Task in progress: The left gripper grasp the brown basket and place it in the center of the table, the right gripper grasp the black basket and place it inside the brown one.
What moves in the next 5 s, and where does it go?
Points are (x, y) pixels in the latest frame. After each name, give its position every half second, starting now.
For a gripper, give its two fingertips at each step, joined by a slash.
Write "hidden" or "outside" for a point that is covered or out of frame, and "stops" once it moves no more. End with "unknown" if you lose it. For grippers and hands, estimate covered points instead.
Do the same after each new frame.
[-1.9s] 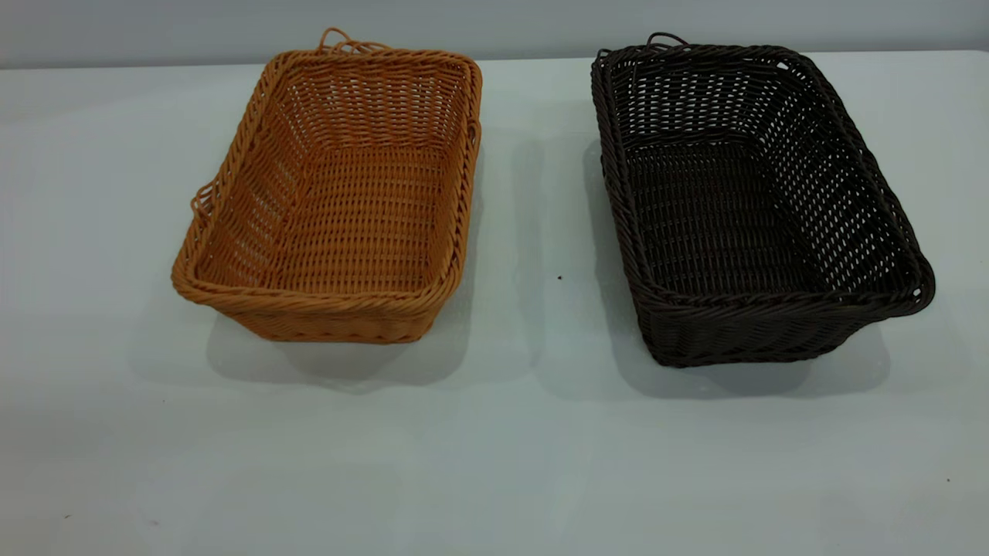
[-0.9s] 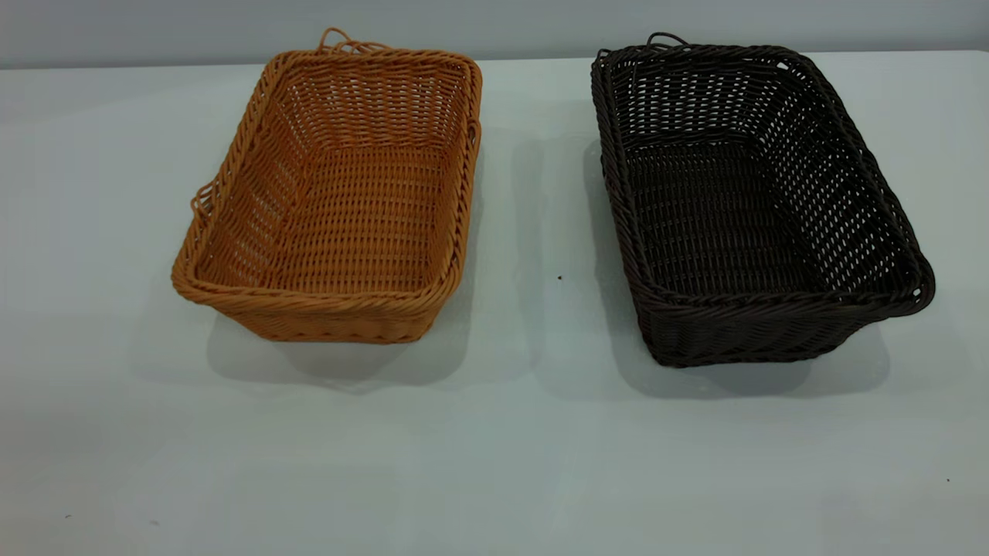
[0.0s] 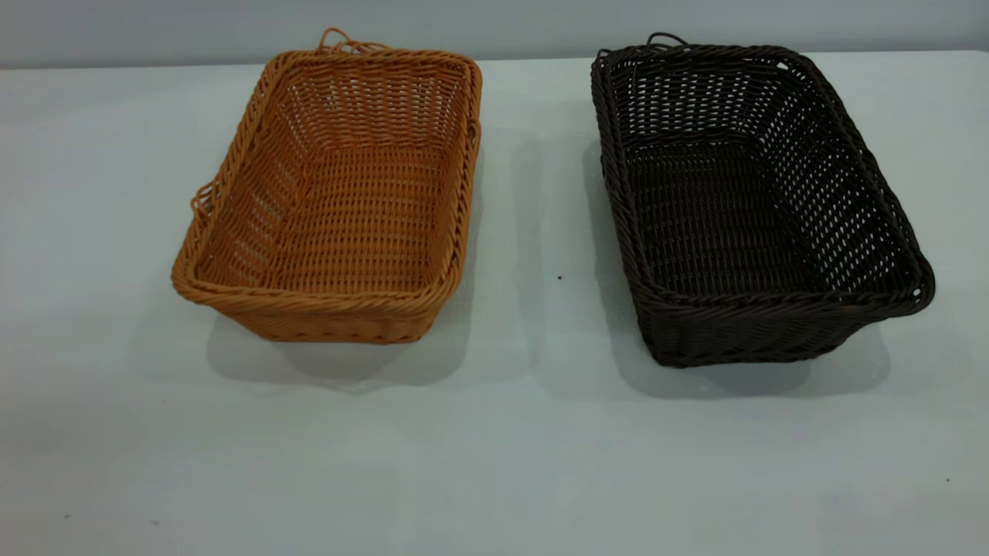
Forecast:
brown wicker basket: (340, 198) (340, 198) (340, 198) (340, 198) (340, 198) (340, 198) (340, 198) (340, 198) (342, 198) (357, 199) (353, 218)
black wicker basket: (749, 205) (749, 205) (749, 205) (749, 205) (749, 205) (749, 205) (749, 205) (749, 205) (745, 205) (714, 201) (714, 68)
robot's left gripper: outside outside outside outside outside outside (87, 99)/(155, 101) (220, 190)/(279, 190) (248, 217)/(297, 218) (270, 211)/(278, 212) (270, 205)/(276, 208)
robot's right gripper: outside outside (808, 243)/(884, 308) (656, 277)/(701, 362) (668, 256)/(703, 333) (752, 275)/(785, 346) (768, 291)/(801, 360) (784, 295)/(816, 359) (782, 332)/(805, 378) (785, 336)/(790, 346) (803, 138)/(807, 148)

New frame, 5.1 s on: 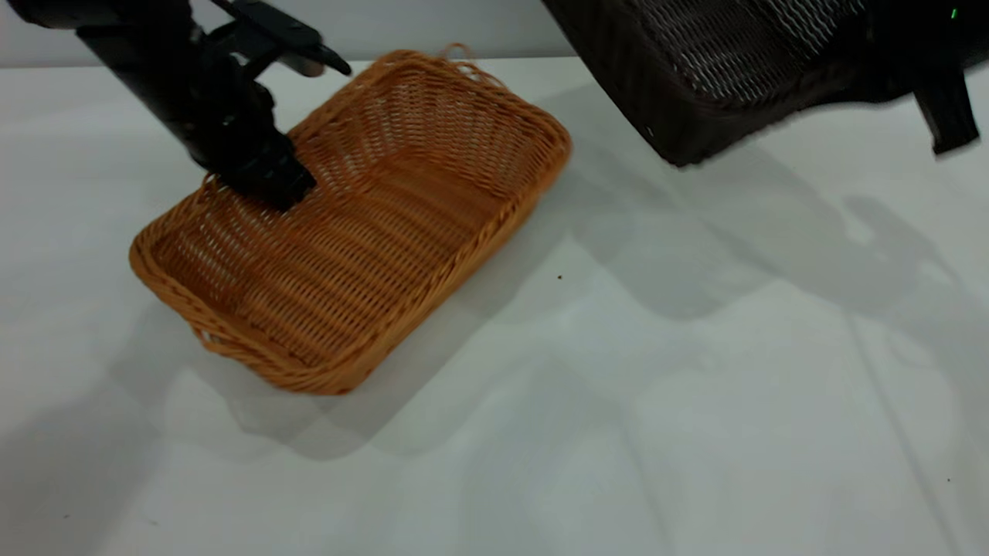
brown wicker basket: (351, 224) (435, 252) (443, 252) (451, 252) (459, 252) (459, 252) (462, 252) (484, 252) (491, 244) stops
black wicker basket: (715, 28) (685, 9) (733, 8) (782, 7) (830, 6) (550, 66) (468, 179) (486, 193) (488, 207) stops
robot's left gripper: (280, 197)/(286, 201) (404, 176)/(405, 184) (439, 180)/(439, 192) (455, 100)/(460, 146) outside/(394, 4) outside outside outside outside outside outside
robot's right gripper: (794, 97)/(798, 106) outside outside outside outside (689, 71)/(698, 78) (645, 187)/(655, 190) (658, 193)/(671, 197) (644, 179)/(695, 190) (754, 17)/(816, 16) outside

